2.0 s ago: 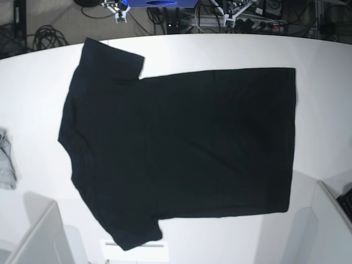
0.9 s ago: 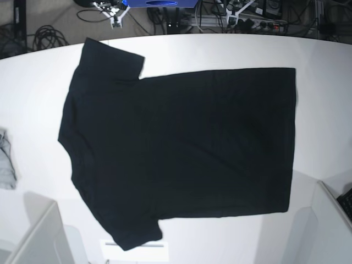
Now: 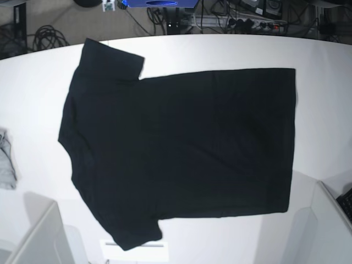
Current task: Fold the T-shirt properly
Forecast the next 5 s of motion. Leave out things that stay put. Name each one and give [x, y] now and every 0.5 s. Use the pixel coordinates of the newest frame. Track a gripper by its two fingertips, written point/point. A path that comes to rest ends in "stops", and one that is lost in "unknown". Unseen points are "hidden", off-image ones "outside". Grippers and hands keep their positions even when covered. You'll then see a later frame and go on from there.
robot's left gripper: outside [273, 1]/[273, 1] [279, 23]/[279, 23] [278, 39]/[278, 39] [293, 49]/[281, 49] [310, 51]/[293, 53] [313, 55]/[298, 60] [305, 69]/[288, 76] [296, 78]/[280, 86] [286, 81]/[286, 81] [285, 65]/[285, 65]
robot's right gripper: outside [73, 11]/[73, 11] [46, 48]/[46, 48] [67, 76]/[67, 76] [73, 86]/[62, 81] [83, 76]/[73, 71] [91, 75]/[81, 71] [87, 72]/[87, 71] [87, 72]/[87, 71] [87, 72]/[86, 72] [80, 56]/[80, 56]

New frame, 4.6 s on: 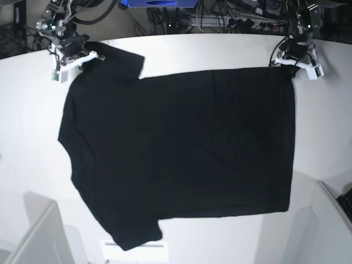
black T-shirt: [173, 144] [171, 140] [170, 136] [169, 139] [172, 148] [175, 151] stops
robot's left gripper: [286, 78]/[286, 78] [285, 62]/[285, 62] [284, 80]/[283, 81] [293, 95]/[293, 95] [294, 102]/[294, 102] [298, 107]/[298, 107] [298, 114]/[298, 114] [298, 117]/[298, 117] [301, 119]/[296, 124] [324, 122]/[312, 134] [321, 79]/[308, 87]
robot's right gripper: [85, 70]/[85, 70] [80, 52]/[80, 51] [74, 74]/[74, 74] [67, 104]/[66, 104] [71, 123]/[70, 123] [87, 137]/[87, 137] [89, 147]/[89, 147] [91, 150]/[91, 150] [90, 151]/[80, 147] [67, 133]/[57, 127] [64, 100]/[56, 92]

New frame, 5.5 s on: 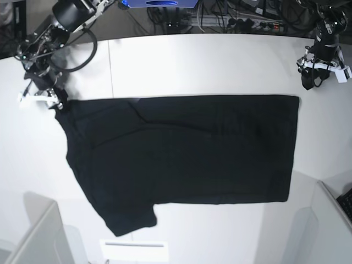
black T-shirt: [175, 153] [175, 153] [175, 153] [175, 153] [174, 142] [173, 123] [174, 109] [175, 105] stops
robot's left gripper: [320, 82]/[307, 90] [313, 89]/[302, 98] [301, 104]/[291, 114] [296, 107]/[295, 108] [297, 95]/[296, 96] [299, 80]/[298, 81] [298, 62]/[296, 62] [297, 58]/[296, 59] [332, 52]/[316, 63] [341, 74]/[332, 77] [332, 98]/[331, 98]
robot's right gripper: [61, 111]/[56, 100] [67, 116]/[61, 105] [67, 116]/[61, 105] [68, 112]/[67, 111] [63, 103]/[62, 102] [59, 79]/[58, 78] [57, 65]/[57, 64] [57, 65]/[57, 64] [57, 67]/[51, 60] [33, 93]/[26, 86] [82, 158]/[71, 155]

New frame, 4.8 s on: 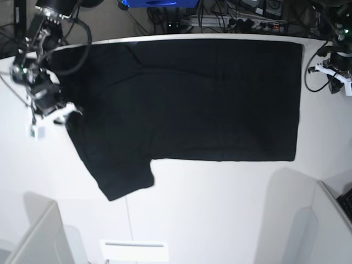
robot's left gripper: [333, 93]/[333, 93] [330, 98]/[329, 98] [330, 96]/[330, 96] [329, 97]/[329, 97] [342, 112]/[320, 116] [328, 142]/[306, 146] [317, 155]/[297, 162] [303, 156]/[283, 161] [298, 161]/[278, 166] [288, 161]/[287, 162] [289, 156]/[288, 156]
robot's right gripper: [71, 130]/[61, 126] [86, 180]/[70, 170] [93, 179]/[75, 171] [104, 177]/[86, 173] [96, 175]/[95, 175] [96, 175]/[96, 175] [96, 175]/[96, 175] [97, 175]/[96, 175] [97, 175]/[96, 175] stops

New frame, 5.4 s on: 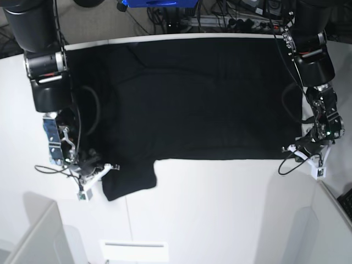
black T-shirt: [177, 104] [177, 103] [177, 102] [178, 97] [176, 88] [176, 84] [177, 82] [177, 80] stops
robot's left gripper: [297, 162]/[296, 162] [301, 154]/[300, 154] [306, 151]/[305, 151] [315, 133]/[314, 134] [313, 119]/[312, 119] [311, 110]/[310, 110] [310, 100]/[309, 100] [314, 83]/[313, 83] [313, 83]/[312, 83] [322, 85]/[303, 83] [303, 92]/[303, 92]
robot's right gripper: [104, 181]/[103, 181] [93, 179]/[92, 178] [87, 171]/[86, 171] [79, 162]/[79, 162] [70, 145]/[70, 145] [70, 133]/[70, 133] [63, 115]/[63, 115] [67, 96]/[66, 96] [71, 92]/[70, 92] [70, 99]/[64, 97] [83, 119]/[83, 119]

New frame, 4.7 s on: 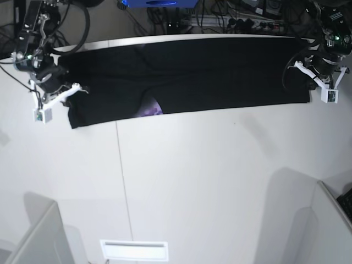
black T-shirt: [179, 79] [179, 79] [179, 80] [181, 89] [185, 101] [186, 100] [186, 100] [189, 100] [195, 100] [201, 100] [198, 100]
robot's left gripper: [307, 89]/[307, 89] [303, 89]/[302, 89] [301, 87]/[301, 87] [295, 97]/[295, 97] [299, 120]/[299, 120] [322, 129]/[322, 129] [338, 97]/[323, 102] [320, 101]/[301, 108] [303, 109]/[299, 111] [316, 113]/[315, 114] [306, 117]/[304, 117]
robot's right gripper: [71, 108]/[71, 108] [72, 122]/[72, 122] [77, 113]/[77, 113] [87, 101]/[87, 101] [95, 105]/[95, 105] [101, 119]/[101, 119] [105, 115]/[105, 115] [105, 115]/[105, 115] [105, 115]/[105, 115] [116, 118]/[116, 118] [98, 120]/[98, 120]

